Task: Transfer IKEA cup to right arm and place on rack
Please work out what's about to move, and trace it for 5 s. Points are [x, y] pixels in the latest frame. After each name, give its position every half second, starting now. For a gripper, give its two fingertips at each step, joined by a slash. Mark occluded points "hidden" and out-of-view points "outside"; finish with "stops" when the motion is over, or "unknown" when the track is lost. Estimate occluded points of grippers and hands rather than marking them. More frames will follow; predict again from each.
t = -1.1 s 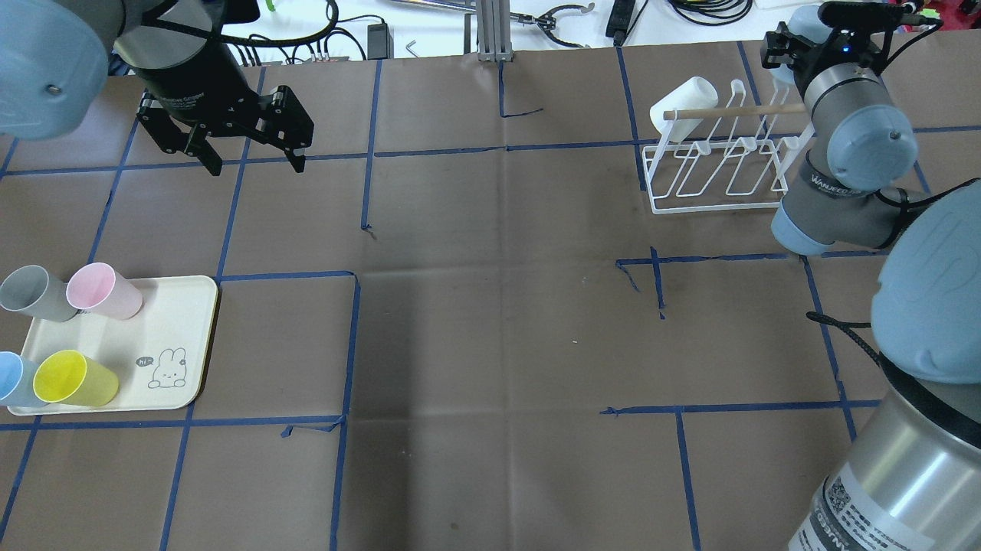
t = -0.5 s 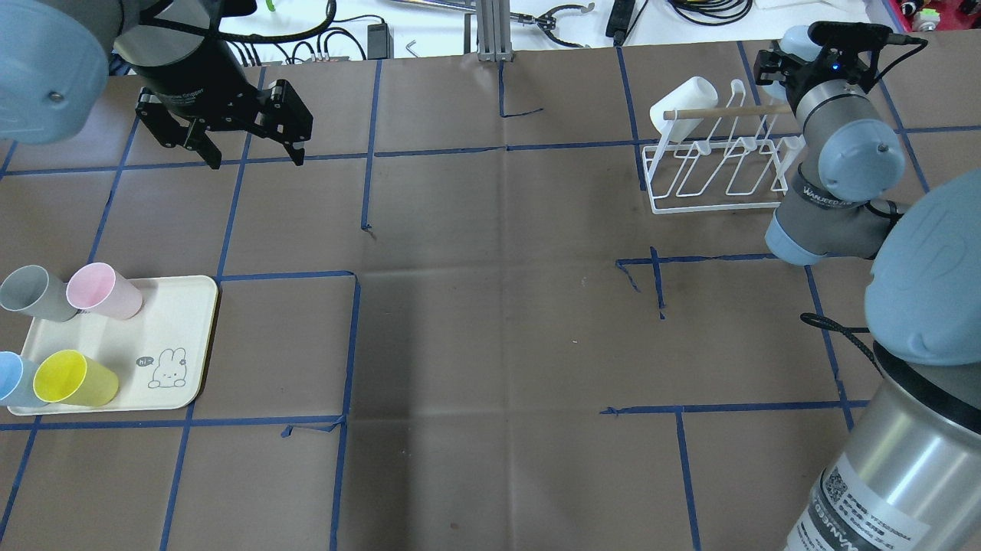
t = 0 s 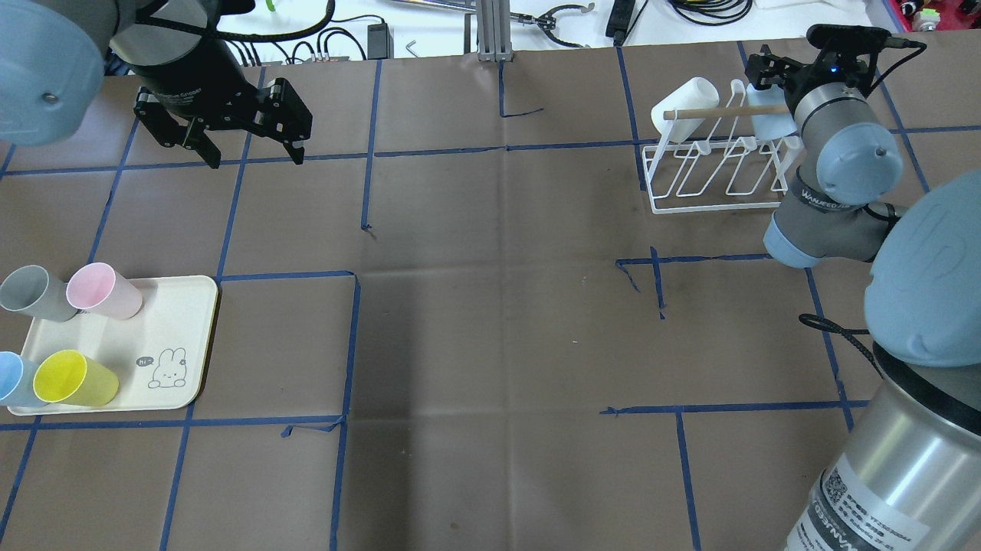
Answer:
robot's left gripper: [221, 162]/[297, 159] [221, 163]/[297, 159] [217, 164]/[295, 160] [217, 167]/[294, 163] [221, 182]/[297, 178] stops
robot's right gripper: [766, 51]/[827, 55] [768, 45]/[828, 49] [788, 10]/[854, 14] outside [785, 21]/[858, 28] [742, 91]/[821, 93] [696, 148]/[775, 145] [682, 167]/[765, 161] [683, 171]/[766, 164] stops

